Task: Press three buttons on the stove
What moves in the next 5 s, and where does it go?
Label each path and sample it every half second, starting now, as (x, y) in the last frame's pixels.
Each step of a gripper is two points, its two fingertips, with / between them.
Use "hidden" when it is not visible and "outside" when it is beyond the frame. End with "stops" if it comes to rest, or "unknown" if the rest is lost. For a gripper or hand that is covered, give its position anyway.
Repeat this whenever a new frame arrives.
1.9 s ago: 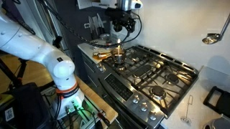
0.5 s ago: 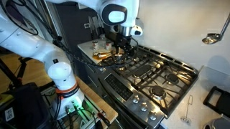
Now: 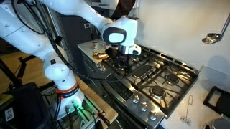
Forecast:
gripper: (126, 76)/(119, 69) (126, 83)/(120, 75) (127, 82)/(120, 74) (125, 85)/(120, 80) (120, 89)/(119, 88) (118, 90)/(118, 90) stops

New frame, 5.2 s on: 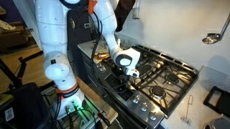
gripper: (120, 91)/(119, 91) (120, 91)/(120, 91) (119, 88)/(119, 88) (118, 86)/(118, 86) (117, 87)/(117, 87) (117, 89)/(117, 88) (117, 89)/(117, 89) (118, 89)/(118, 89) (118, 90)/(118, 89) (118, 89)/(118, 89) (120, 87)/(120, 87)

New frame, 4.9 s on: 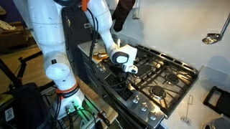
gripper: (119, 88)/(119, 88) (122, 83)/(122, 83) (119, 83)/(119, 83) (118, 87)/(118, 87) (119, 90)/(119, 90) (120, 91)/(120, 91) (121, 91)/(121, 90) (124, 90)/(123, 90) stops

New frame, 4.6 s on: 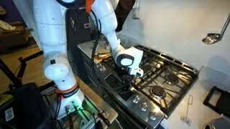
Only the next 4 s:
gripper: (124, 90)/(124, 90) (124, 90)/(124, 90) (124, 91)/(124, 91) (124, 91)/(124, 91) (124, 91)/(124, 91) (125, 91)/(125, 91) (129, 83)/(128, 82) (133, 65)/(127, 63) (131, 56)/(123, 53)

